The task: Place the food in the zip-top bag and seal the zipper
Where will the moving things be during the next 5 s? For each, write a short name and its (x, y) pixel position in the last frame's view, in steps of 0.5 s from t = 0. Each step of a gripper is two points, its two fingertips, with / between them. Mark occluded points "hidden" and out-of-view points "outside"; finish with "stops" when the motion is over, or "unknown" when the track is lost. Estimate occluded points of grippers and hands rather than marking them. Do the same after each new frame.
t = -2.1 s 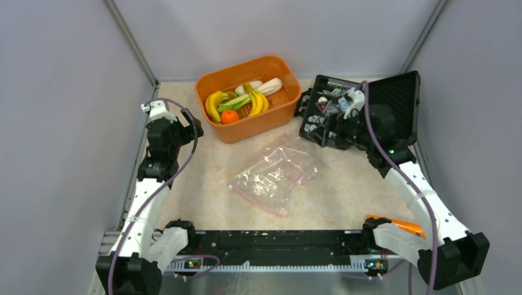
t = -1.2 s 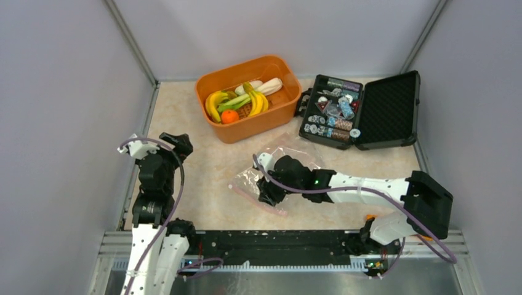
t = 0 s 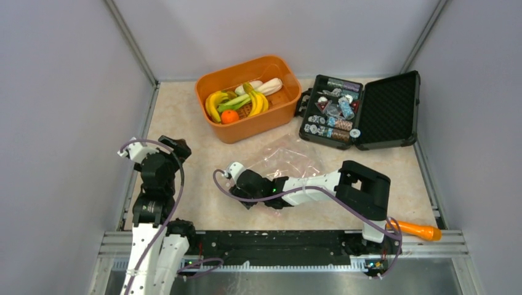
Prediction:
clear zip-top bag: (275, 174) (276, 171) (279, 166) (282, 161) (282, 161) (282, 161) (281, 160) (277, 153) (277, 156) stops
robot's left gripper: (166, 157)/(182, 140) (168, 157)/(184, 140) (177, 157)/(194, 143) (217, 162)/(233, 158) (235, 171)/(251, 169) (244, 172)/(256, 171) (252, 166)/(252, 166) (252, 152)/(252, 152) stops
robot's right gripper: (241, 198)/(248, 189) (244, 190)/(244, 190) (249, 181)/(249, 181) (257, 156)/(257, 156) (258, 156)/(258, 156) (258, 155)/(258, 155) (257, 152)/(257, 152) (249, 163)/(259, 158) (249, 155)/(263, 149) (246, 142)/(261, 137) (255, 146)/(263, 144)

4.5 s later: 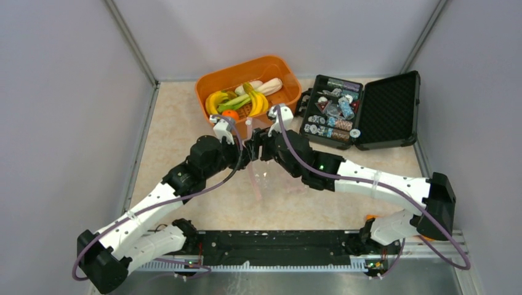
clear zip-top bag: (277, 158) (277, 159) (277, 159) (283, 157) (299, 154) (303, 156) stops
orange plastic basket: (248, 98) (248, 98) (248, 98) (248, 98) (248, 98) (248, 98) (247, 103) (245, 123) (244, 135) stops
large yellow banana bunch: (257, 100) (257, 100) (257, 100) (257, 100) (257, 100) (257, 100) (257, 106) (254, 128) (253, 142) stops
small yellow banana bunch: (216, 105) (216, 105) (216, 105) (216, 105) (216, 105) (216, 105) hidden hidden (213, 155) stops
green and white celery stalk: (250, 95) (250, 95) (250, 95) (250, 95) (250, 95) (250, 95) (248, 100) (244, 119) (241, 131) stops
round orange fruit: (230, 117) (230, 117) (230, 117) (230, 117) (230, 117) (230, 117) hidden hidden (233, 162) stops
white oblong vegetable: (249, 87) (249, 87) (249, 87) (249, 87) (249, 87) (249, 87) (246, 93) (239, 112) (235, 124) stops
robot's left gripper: (256, 153)/(256, 153) (254, 153)/(254, 153) (254, 150)/(254, 150) (246, 143)/(256, 145) (221, 113)/(245, 119) (237, 103)/(256, 108) (241, 132)/(257, 136) (242, 173)/(257, 178) (220, 119)/(243, 121) (226, 118)/(246, 119) (231, 108)/(243, 124)
robot's right gripper: (246, 142)/(261, 137) (255, 146)/(263, 143) (258, 149)/(261, 148) (267, 150)/(267, 150) (291, 147)/(291, 147) (294, 149)/(294, 149) (297, 148)/(297, 148) (302, 142)/(302, 142) (301, 143)/(301, 143) (296, 144)/(296, 144) (296, 145)/(296, 145)

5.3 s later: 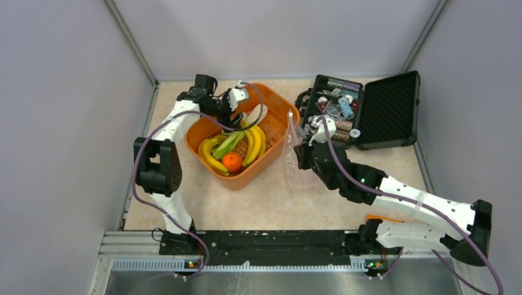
clear zip-top bag: (305, 155) (304, 155) (303, 153) (299, 150) (298, 147) (300, 144) (305, 143) (309, 139) (313, 133) (308, 143) (303, 153)
large yellow banana bunch: (254, 143) (258, 138) (256, 128) (249, 112) (255, 134) (260, 142) (264, 140) (266, 138) (267, 136) (264, 126) (261, 117)
robot's left gripper: (235, 113)/(241, 129) (238, 130)/(239, 132) (233, 117)/(233, 117) (218, 116)/(219, 116) (222, 138)/(222, 139) (235, 140)/(235, 140) (238, 134)/(238, 134) (236, 135)/(236, 135) (242, 131)/(242, 131) (238, 123)/(238, 123) (237, 126)/(237, 126)
robot's right gripper: (296, 146)/(296, 146) (295, 146)/(295, 146) (295, 146)/(295, 146) (297, 141)/(297, 141) (288, 132)/(288, 132) (288, 131)/(288, 131) (290, 133)/(290, 133) (284, 130)/(284, 130) (282, 135)/(282, 135) stops

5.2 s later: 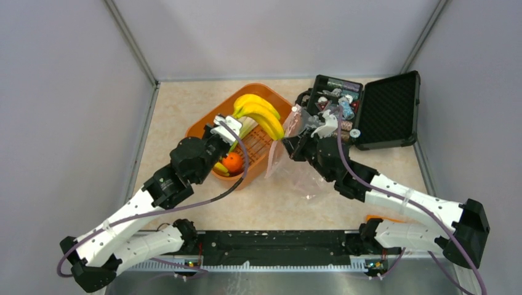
clear zip-top bag: (302, 156) (303, 156) (306, 155) (306, 151) (314, 144) (327, 135) (328, 136) (311, 147) (294, 157) (286, 171) (283, 166)
large yellow banana bunch: (259, 114) (267, 120) (270, 128) (271, 131) (275, 130) (280, 128) (281, 127) (279, 129) (276, 130) (272, 140) (276, 153)
robot's left gripper: (231, 124)/(231, 124) (237, 130)/(237, 130) (239, 137)/(239, 137) (242, 138)/(242, 138) (243, 134)/(243, 134) (253, 138)/(254, 139) (256, 136)/(256, 136) (255, 136)/(255, 136) (256, 151)/(256, 151) (254, 156)/(254, 157) (265, 158)/(265, 158)
robot's right gripper: (283, 138)/(283, 138) (288, 136)/(288, 136) (295, 134)/(295, 134) (295, 134)/(295, 134) (293, 136)/(293, 136) (294, 132)/(294, 132) (291, 130)/(291, 130) (285, 131)/(285, 131) (292, 132)/(292, 132) (290, 134)/(290, 134) (286, 135)/(286, 135)

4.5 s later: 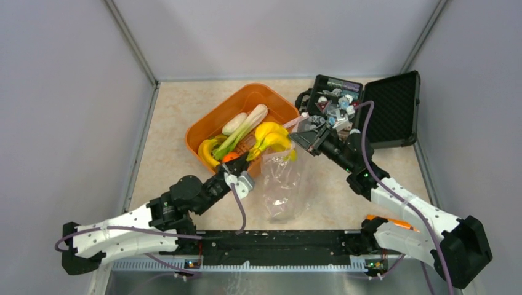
clear zip-top bag: (286, 171) (283, 166) (280, 160) (278, 162) (277, 164) (278, 159) (288, 154) (301, 153) stops
large yellow banana bunch: (272, 140) (276, 153) (279, 166) (280, 180) (279, 184) (281, 179) (291, 171) (307, 172) (312, 175) (308, 172) (305, 171)
robot's left gripper: (253, 156)/(253, 156) (264, 159)/(264, 159) (271, 147)/(273, 151) (245, 120)/(268, 142) (257, 127)/(280, 142) (268, 135)/(283, 145) (276, 136)/(276, 136) (294, 127)/(294, 127) (271, 138)/(271, 138) (260, 124)/(281, 134) (233, 116)/(255, 127)
robot's right gripper: (290, 134)/(290, 134) (286, 135)/(286, 135) (279, 141)/(279, 141) (285, 142)/(285, 142) (284, 140)/(284, 140) (285, 133)/(285, 133) (290, 132)/(290, 132) (326, 123)/(326, 123) (304, 140)/(304, 140) (309, 129)/(309, 129) (309, 129)/(309, 129)

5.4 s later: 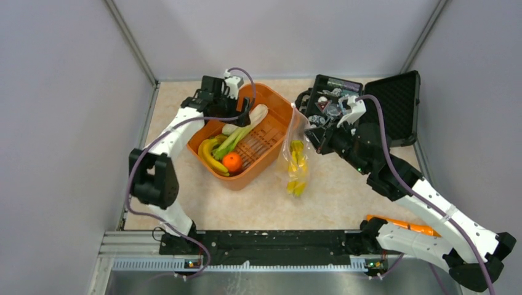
clear zip-top bag: (296, 152) (296, 152) (296, 152) (294, 153) (294, 153) (293, 152) (296, 149) (321, 138) (320, 155) (319, 166) (319, 166)
large yellow banana bunch: (297, 169) (297, 169) (297, 169) (296, 169) (297, 169) (296, 169) (297, 167) (315, 154) (326, 172) (333, 185) (331, 184)
green and white celery stalk: (241, 132) (241, 132) (241, 132) (243, 129) (240, 110) (239, 114) (239, 121) (241, 132) (242, 141) (244, 150) (248, 162)
robot's left gripper: (232, 117)/(250, 122) (238, 123)/(252, 129) (235, 139)/(249, 144) (241, 141)/(243, 141) (239, 115)/(241, 116) (235, 118)/(237, 119) (239, 130)/(240, 131) (240, 137)/(242, 138) (242, 140)/(243, 141) (245, 163)/(246, 165) (248, 171)/(250, 173)
robot's right gripper: (305, 130)/(305, 130) (305, 130)/(305, 130) (304, 130)/(304, 130) (302, 130)/(302, 130) (306, 129)/(306, 129) (304, 127)/(304, 127) (300, 125)/(300, 125) (350, 115)/(350, 115) (306, 132)/(306, 132) (298, 136)/(298, 136) (297, 137)/(297, 137)

